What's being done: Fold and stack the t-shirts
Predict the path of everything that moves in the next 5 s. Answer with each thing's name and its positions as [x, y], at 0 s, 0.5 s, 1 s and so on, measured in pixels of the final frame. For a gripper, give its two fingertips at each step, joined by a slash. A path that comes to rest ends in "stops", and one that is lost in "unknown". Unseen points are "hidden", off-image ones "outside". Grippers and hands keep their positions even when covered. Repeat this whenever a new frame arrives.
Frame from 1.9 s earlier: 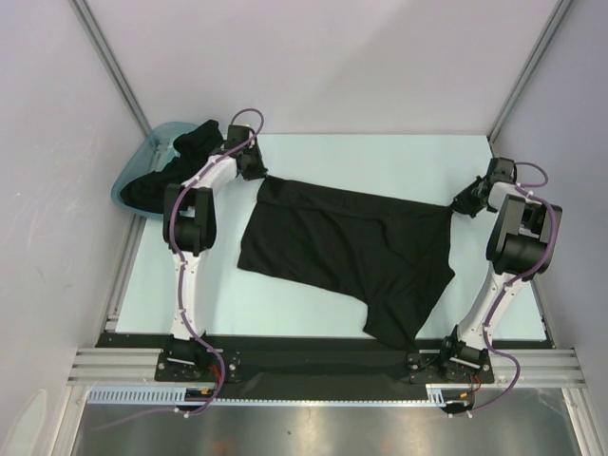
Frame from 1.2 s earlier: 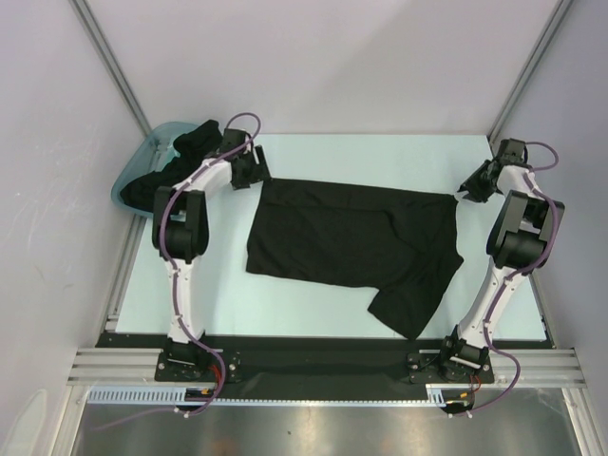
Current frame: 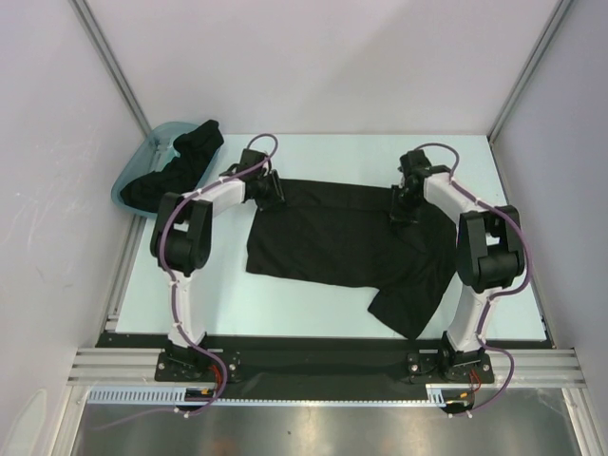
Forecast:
robot's left gripper: [281, 208]/[289, 204] [280, 213]/[288, 210] [278, 218]/[287, 216] [278, 224]/[288, 222] [280, 232]/[289, 230] [281, 233]/[291, 231] [281, 234]/[291, 232] [280, 234]/[291, 232] [280, 234]/[291, 232] [273, 221]/[291, 217] [266, 212]/[280, 206]
robot's right gripper: [392, 227]/[394, 228] [398, 233]/[406, 233] [404, 233]/[405, 233] [413, 214]/[413, 214] [427, 200]/[437, 202] [408, 203]/[413, 204] [407, 208]/[413, 209] [410, 207]/[410, 207] [407, 215]/[407, 215] [395, 238]/[395, 238] [396, 234]/[396, 234]

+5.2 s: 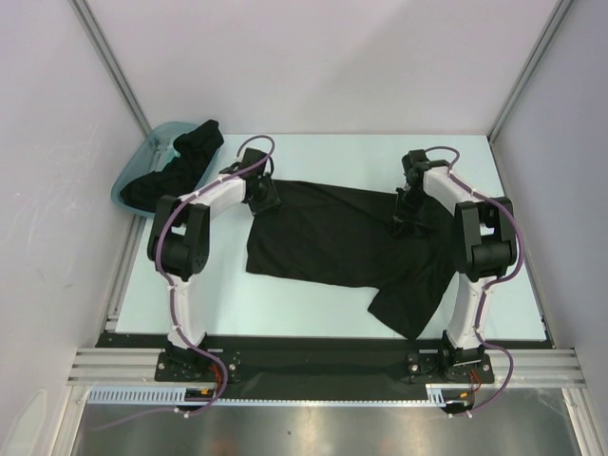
robot's left gripper: [268, 213]/[279, 208] [272, 201]/[280, 197] [269, 206]/[281, 201] [274, 200]/[274, 200] [263, 196]/[263, 196] [256, 206]/[270, 203] [267, 179]/[276, 176] [280, 182]/[287, 179] [280, 188]/[286, 186] stops
robot's right gripper: [397, 233]/[397, 233] [399, 231]/[399, 231] [399, 231]/[399, 231] [400, 231]/[400, 231] [403, 230]/[403, 230] [397, 232]/[402, 234] [440, 188]/[448, 194] [446, 197]/[452, 202] [445, 191]/[450, 195] [449, 195]/[449, 195] [453, 187]/[462, 194]

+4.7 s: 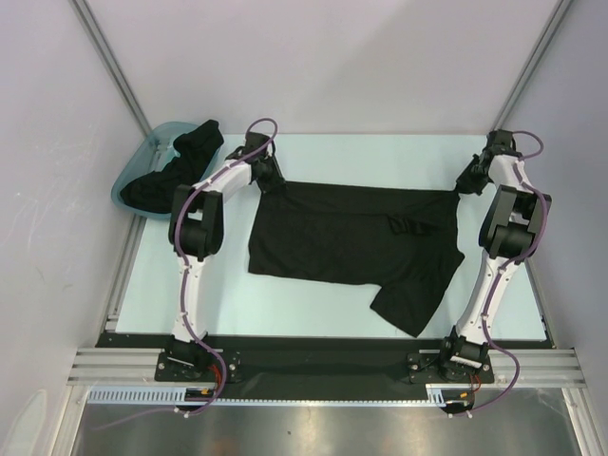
robot's left gripper: [280, 190]/[286, 188] [277, 190]/[287, 185] [294, 194]/[305, 191] [367, 224]/[377, 222] [382, 226]/[390, 224] [386, 225]/[394, 222] [385, 225]/[393, 223] [385, 227]/[393, 224] [380, 233]/[388, 231] [379, 234]/[389, 231] [387, 229]/[396, 225]
robot's right gripper: [456, 191]/[456, 191] [453, 192]/[466, 202] [439, 217]/[441, 218] [429, 230]/[433, 232] [432, 227]/[436, 230] [431, 228]/[434, 231] [431, 229]/[432, 230] [430, 230]/[432, 231] [433, 230]/[433, 230] [431, 235]/[431, 235] [434, 240]/[434, 240]

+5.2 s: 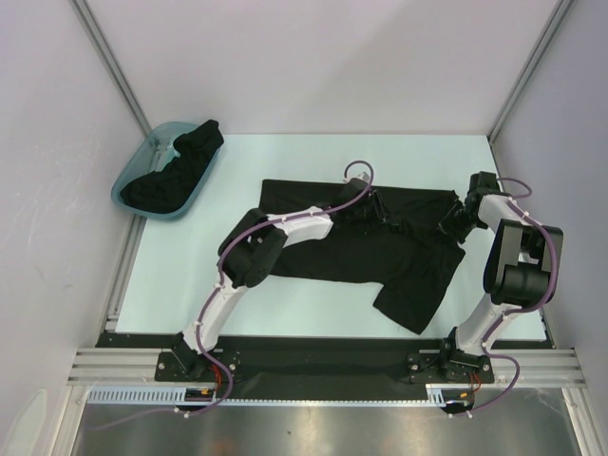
robot's left gripper: [389, 228]/[397, 224] [390, 232]/[398, 228] [391, 229]/[400, 225] [389, 232]/[397, 228] [394, 230]/[396, 229] [391, 229]/[391, 229] [390, 231]/[390, 231] [376, 228]/[386, 225] [313, 217]/[324, 216] [249, 275]/[259, 273] [240, 277]/[252, 271]
robot's right gripper: [434, 238]/[436, 240] [432, 234]/[434, 236] [430, 226]/[432, 228] [430, 224]/[432, 226] [431, 224]/[433, 226] [430, 225]/[432, 227] [429, 228]/[430, 230] [423, 229]/[424, 230] [427, 228]/[437, 237] [392, 257]/[410, 265] [397, 281]/[415, 289]

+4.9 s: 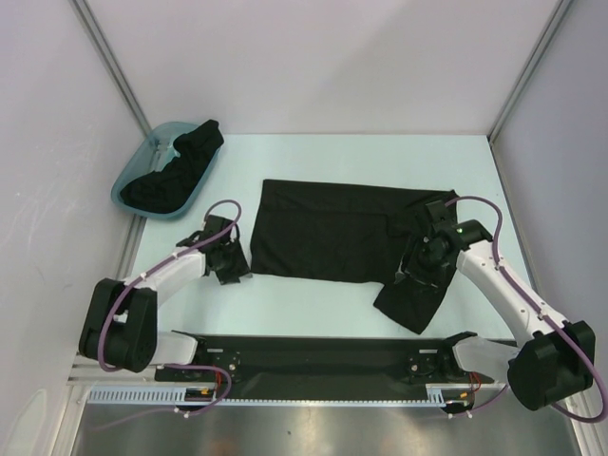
robot's left gripper: [240, 279]/[250, 275] [252, 274]/[261, 269] [255, 262]/[258, 261] [255, 247]/[265, 243] [242, 275]/[251, 271] [253, 273]/[258, 270] [255, 271]/[255, 271] [252, 269]/[252, 269] [252, 263]/[252, 263] stops
robot's right gripper: [397, 281]/[415, 289] [395, 277]/[413, 284] [399, 278]/[416, 286] [399, 278]/[416, 286] [399, 279]/[416, 287] [403, 285]/[420, 293] [426, 307]/[439, 315] [424, 312]/[430, 318] [410, 307]/[414, 311] [405, 274]/[414, 281] [414, 302]/[423, 310]

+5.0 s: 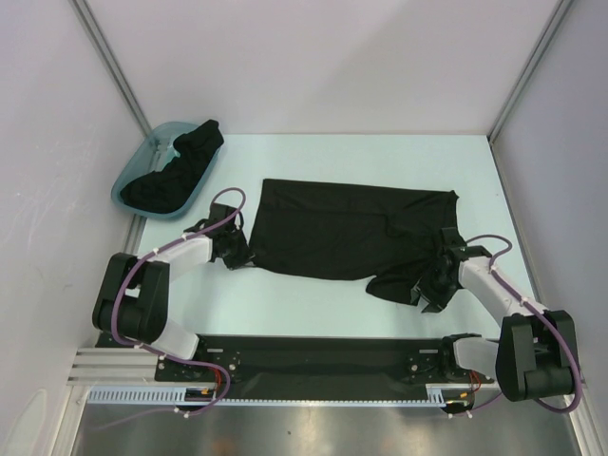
black t-shirt: [362, 237] [362, 237] [362, 238] [362, 238] [360, 233] [359, 226] [359, 222] stops
robot's left gripper: [253, 264]/[253, 264] [253, 264]/[253, 264] [251, 265]/[251, 265] [249, 267]/[249, 267] [250, 253]/[250, 253] [255, 236]/[255, 236] [258, 218]/[258, 218] [261, 212]/[261, 212] [262, 209]/[263, 209] stops
robot's right gripper: [414, 301]/[423, 309] [415, 302]/[417, 304] [426, 301]/[426, 301] [433, 301]/[433, 301] [438, 270]/[438, 270] [443, 232]/[443, 232] [440, 211]/[440, 211] [440, 200]/[440, 200] [440, 194]/[440, 194] stops

